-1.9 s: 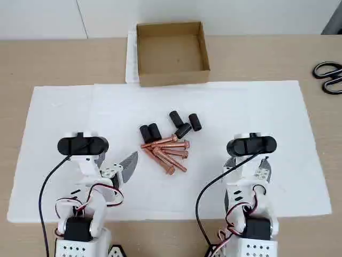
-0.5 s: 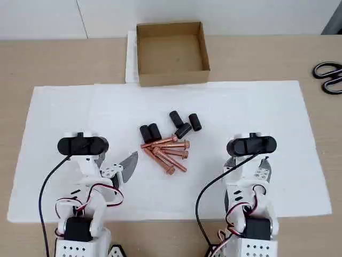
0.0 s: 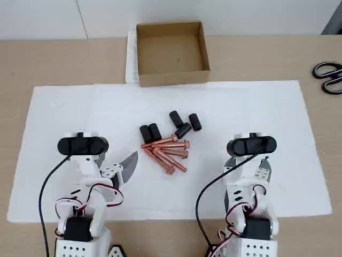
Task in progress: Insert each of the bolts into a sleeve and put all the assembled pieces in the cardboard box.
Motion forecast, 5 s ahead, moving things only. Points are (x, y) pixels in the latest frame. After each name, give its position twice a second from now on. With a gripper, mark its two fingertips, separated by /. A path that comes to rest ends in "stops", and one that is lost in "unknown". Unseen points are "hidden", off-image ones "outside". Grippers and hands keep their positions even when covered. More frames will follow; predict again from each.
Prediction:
copper bolt: (159, 162) (159, 162) (159, 162) (159, 162) (159, 162) (159, 162) (159, 162) (159, 162) (147, 171) (149, 170) (150, 170)
left gripper: (104, 150)/(137, 152) (104, 150)/(137, 152) (90, 148)/(125, 146) (80, 145)/(117, 140) (78, 139)/(115, 134) (76, 132)/(113, 127) (76, 131)/(112, 125) (76, 131)/(112, 125) (77, 134)/(113, 128) stops
right gripper: (233, 156)/(265, 157) (233, 156)/(265, 157) (243, 151)/(284, 152) (239, 142)/(282, 143) (215, 128)/(251, 127) (191, 114)/(219, 111) (181, 122)/(207, 115) (182, 124)/(207, 117) (189, 125)/(213, 120) stops

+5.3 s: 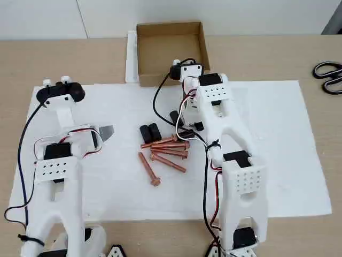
black sleeve: (198, 123) (198, 123) (198, 123) (198, 123) (198, 123) (199, 123) (204, 121) (205, 121) (202, 121) (201, 121) (204, 118)
left gripper: (77, 134)/(113, 127) (77, 134)/(113, 127) (78, 136)/(114, 131) (80, 140)/(115, 135) stops
right gripper: (189, 126)/(213, 120) (190, 126)/(212, 121) (190, 127)/(211, 121) (190, 128)/(210, 122) (190, 128)/(210, 122) (191, 128)/(210, 122) (197, 125)/(214, 121) (197, 124)/(213, 120) (195, 124)/(209, 120) (193, 122)/(207, 119) (197, 119)/(210, 117)

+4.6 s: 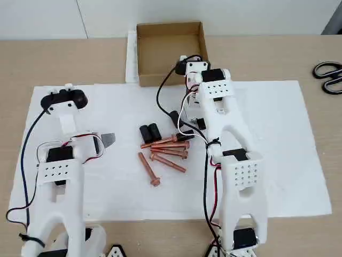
copper bolt: (150, 170) (150, 170) (150, 170) (150, 170) (150, 170) (150, 170) (150, 170) (150, 170) (150, 170) (145, 172) (136, 176)
black sleeve: (200, 121) (205, 118) (210, 114) (223, 112) (233, 110) stops
left gripper: (80, 140)/(115, 135) (80, 140)/(115, 135) (80, 140)/(115, 135) (106, 137)/(142, 136) (129, 140)/(166, 140) (135, 162)/(171, 156) (134, 178)/(168, 175) (131, 182)/(165, 178) (128, 180)/(161, 177) (128, 178)/(152, 178) (129, 176)/(141, 177)
right gripper: (193, 122)/(206, 119) (198, 118)/(211, 116) (203, 115)/(216, 112) (216, 111)/(229, 111) (226, 108)/(240, 110) stops

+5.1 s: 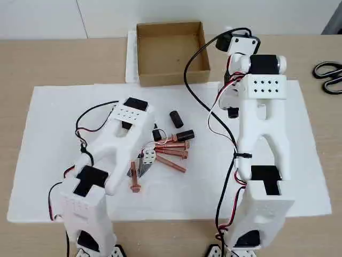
copper bolt: (135, 177) (132, 165) (129, 152) (128, 142) (131, 140) (132, 146) (133, 148) stops
left gripper: (129, 176)/(139, 177) (127, 165)/(136, 166) (126, 152)/(133, 154) (125, 141)/(130, 145) (127, 137)/(127, 146) (127, 142)/(128, 150) (127, 142)/(128, 150) (127, 141)/(128, 148) (126, 114)/(133, 117) (125, 118)/(138, 117) (124, 143)/(142, 137)

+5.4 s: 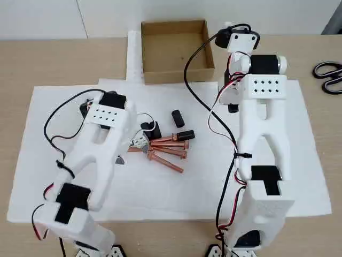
copper bolt: (134, 150) (134, 150) (134, 150) (131, 149) (127, 148) (127, 149) (125, 147) (122, 148) (122, 146) (121, 143) (121, 143)
copper bolt: (165, 162) (165, 162) (165, 162) (162, 165) (159, 168) stops
left gripper: (123, 164)/(146, 153) (116, 157)/(142, 143) (120, 159)/(141, 145) (118, 155)/(133, 145) (113, 149)/(124, 143) (115, 146)/(124, 143) (119, 143)/(128, 143) (119, 143)/(127, 146) (119, 140)/(127, 141) (119, 136)/(127, 137) (119, 135)/(129, 138)

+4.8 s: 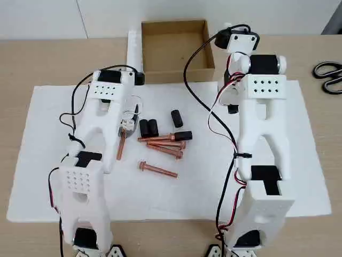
copper bolt: (121, 143) (122, 143) (122, 143) (124, 143) (125, 144) (122, 141) (117, 135) (109, 115) (111, 109) (117, 106) (121, 104)
black sleeve: (233, 105) (233, 105) (233, 105) (233, 105) (233, 105) (235, 102) (238, 96) (245, 104) hidden hidden (245, 127)
left gripper: (119, 135)/(127, 137) (119, 136)/(131, 140) (119, 137)/(133, 141) (120, 137)/(133, 141) (121, 137)/(132, 141) (119, 133)/(128, 136) (114, 126)/(122, 128) (105, 105)/(114, 105) (105, 98)/(114, 97) (110, 96)/(119, 93) (114, 94)/(123, 92)
right gripper: (226, 104)/(239, 105) (226, 104)/(239, 105) (226, 104)/(239, 105) (226, 104)/(239, 105) (226, 104)/(239, 105) (227, 100)/(241, 102) (230, 94)/(245, 96) (237, 104)/(253, 105) (236, 117)/(253, 115) (236, 122)/(253, 122) (236, 124)/(253, 125)

